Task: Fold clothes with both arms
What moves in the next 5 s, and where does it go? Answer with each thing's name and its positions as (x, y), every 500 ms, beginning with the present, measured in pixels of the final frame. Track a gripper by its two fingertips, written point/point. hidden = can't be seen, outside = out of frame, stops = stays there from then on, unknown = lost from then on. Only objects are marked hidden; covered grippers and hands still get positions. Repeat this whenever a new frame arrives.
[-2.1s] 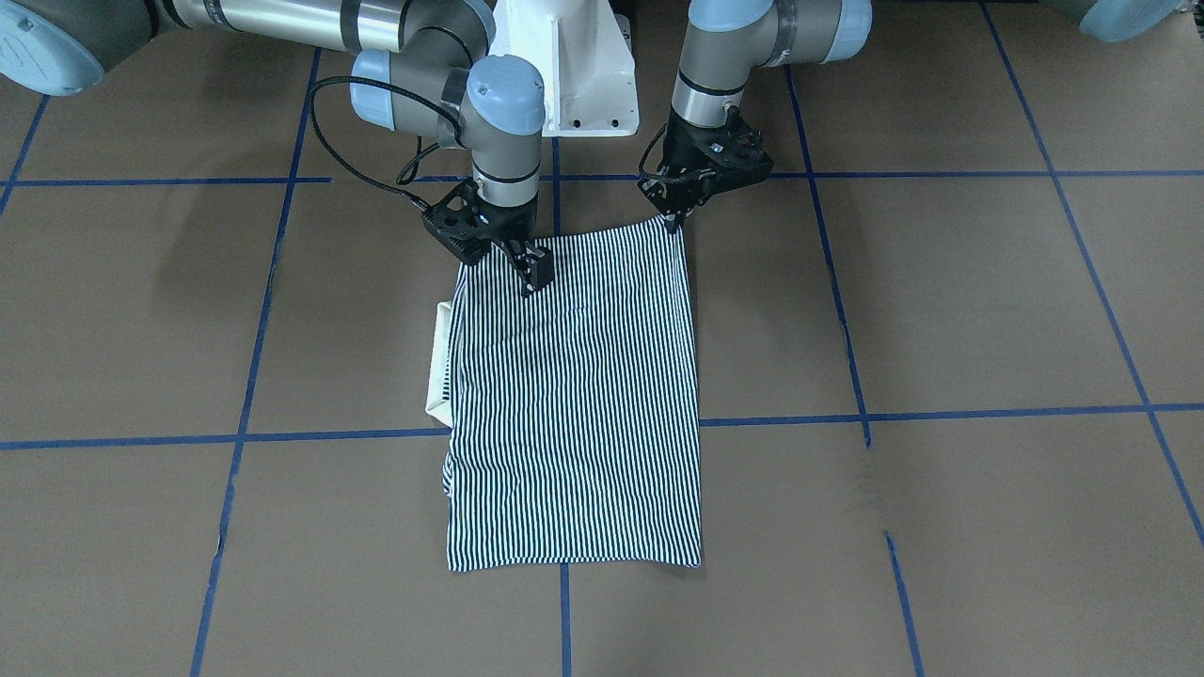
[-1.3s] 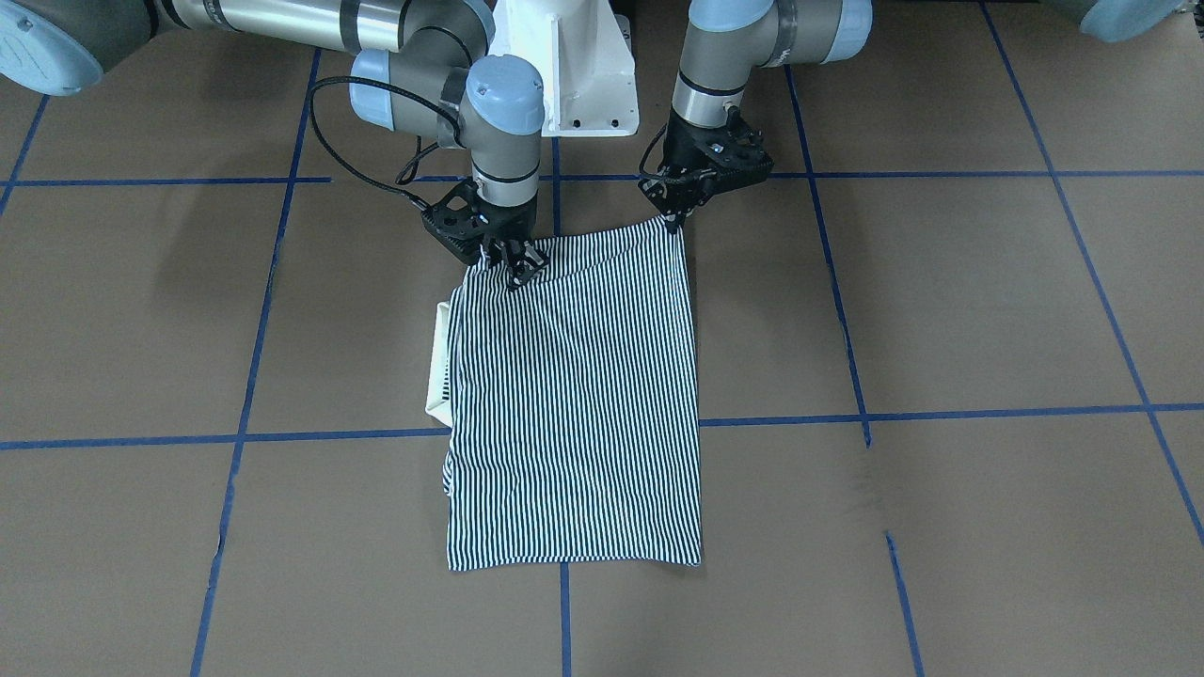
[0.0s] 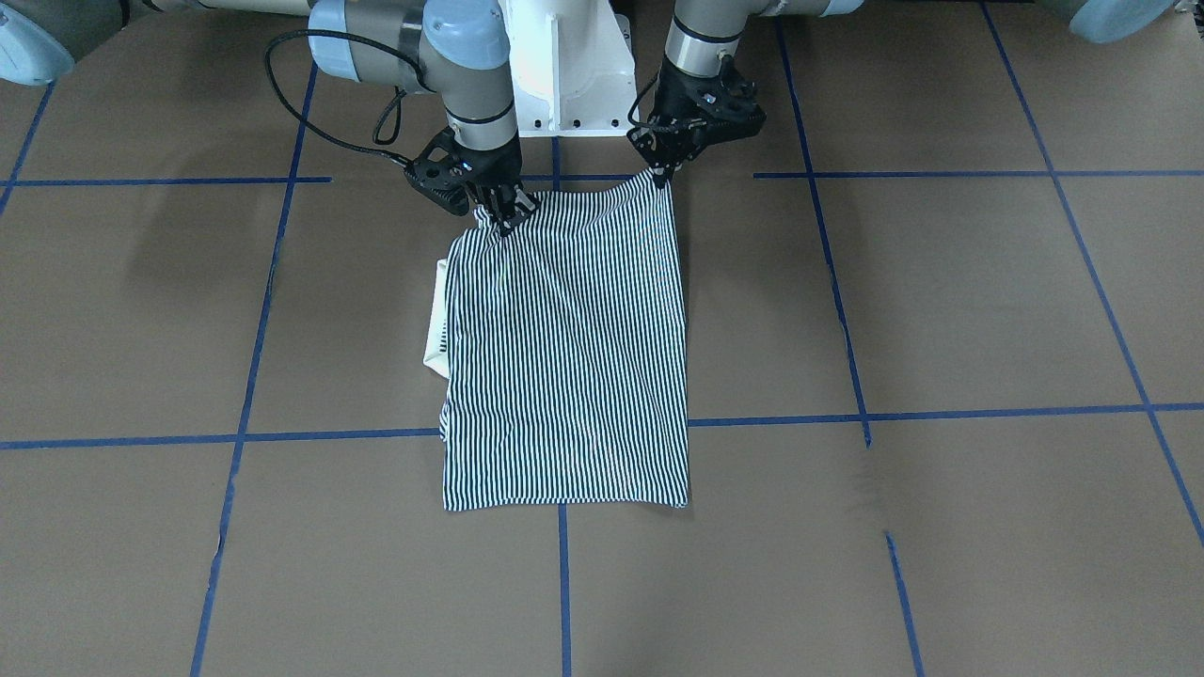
striped shirt: (563, 348) (572, 311) (582, 278) (586, 307) (589, 328) (588, 337) (587, 345) stops
robot's left gripper: (661, 189)/(660, 189) (634, 108)/(633, 108) (646, 128)/(645, 128) (667, 191)/(666, 191) (671, 241)/(670, 242) (699, 346)/(685, 350) (782, 403)/(723, 421) (829, 377)/(763, 389) (873, 366)/(806, 377) stops
robot's right gripper: (508, 235)/(502, 231) (520, 172)/(514, 169) (509, 200)/(503, 197) (507, 251)/(501, 249) (523, 323)/(516, 321) (545, 430)/(519, 421) (543, 480)/(473, 461) (557, 404)/(481, 392) (573, 319)/(503, 320) (576, 351)/(511, 359) (557, 415)/(489, 427)

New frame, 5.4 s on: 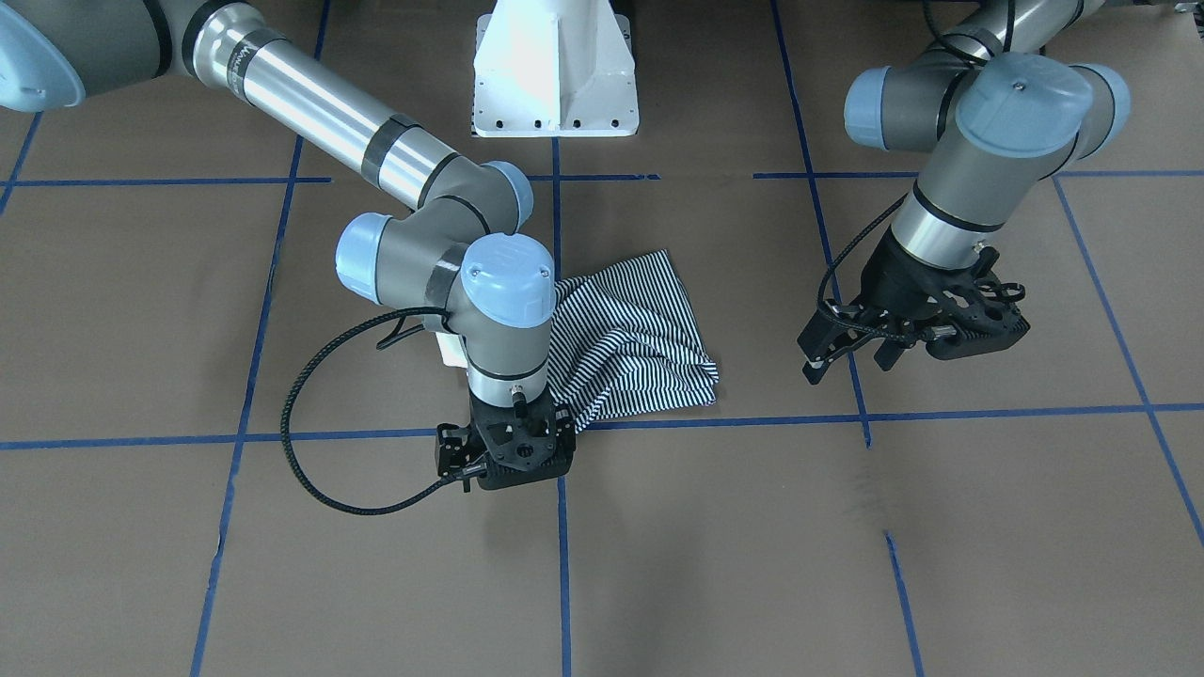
robot's left gripper: (876, 367)/(810, 378) (791, 344)/(733, 361) (737, 362)/(687, 385) (727, 381)/(687, 401) (722, 381)/(687, 399) (708, 366)/(672, 382) (693, 361)/(676, 368) (704, 375)/(703, 375) (731, 392)/(729, 392) (751, 386)/(716, 404) (847, 386)/(780, 404)
robot's right gripper: (543, 472)/(470, 486) (538, 461)/(461, 477) (500, 422)/(424, 435) (485, 406)/(409, 416) (486, 405)/(410, 414) (485, 405)/(410, 414) (485, 405)/(410, 414) (486, 405)/(410, 414) (487, 404)/(412, 411) (482, 400)/(407, 407) (432, 402)/(351, 408)

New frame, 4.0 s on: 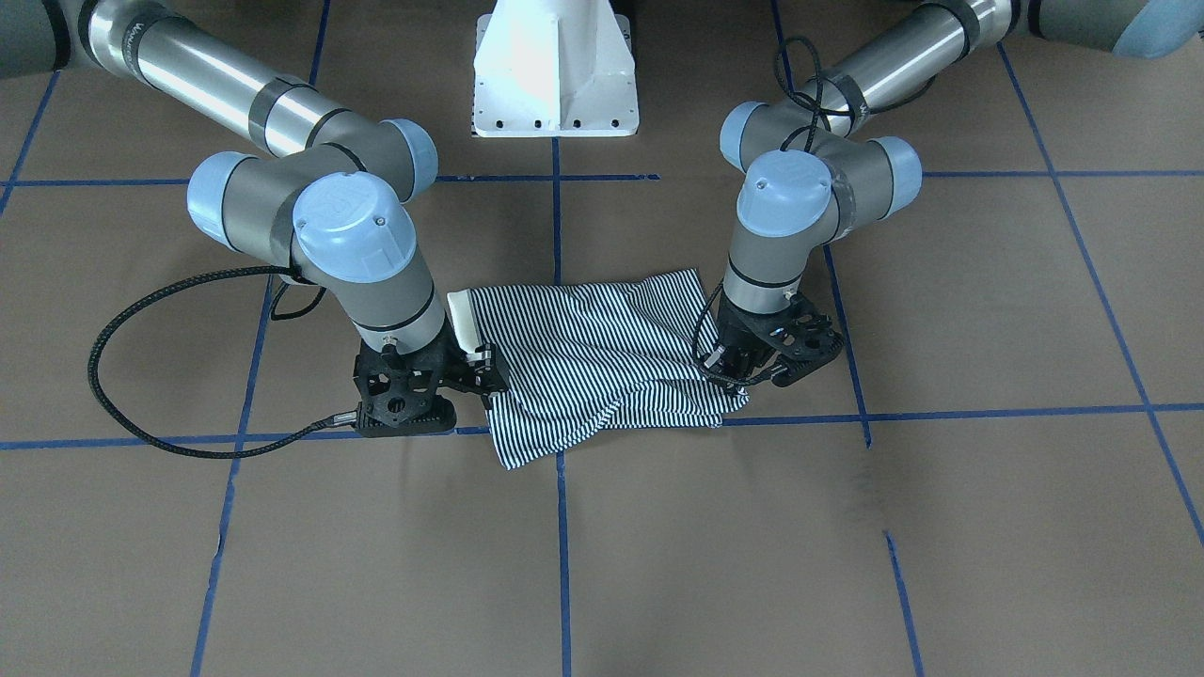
robot's left gripper: (731, 392)/(729, 393) (754, 386)/(716, 405) (865, 386)/(797, 404) (1153, 378)/(1064, 381) outside outside outside outside stops
robot's right gripper: (486, 404)/(411, 411) (482, 399)/(407, 406) (418, 404)/(336, 411) (178, 417)/(84, 433) outside outside outside outside outside stops

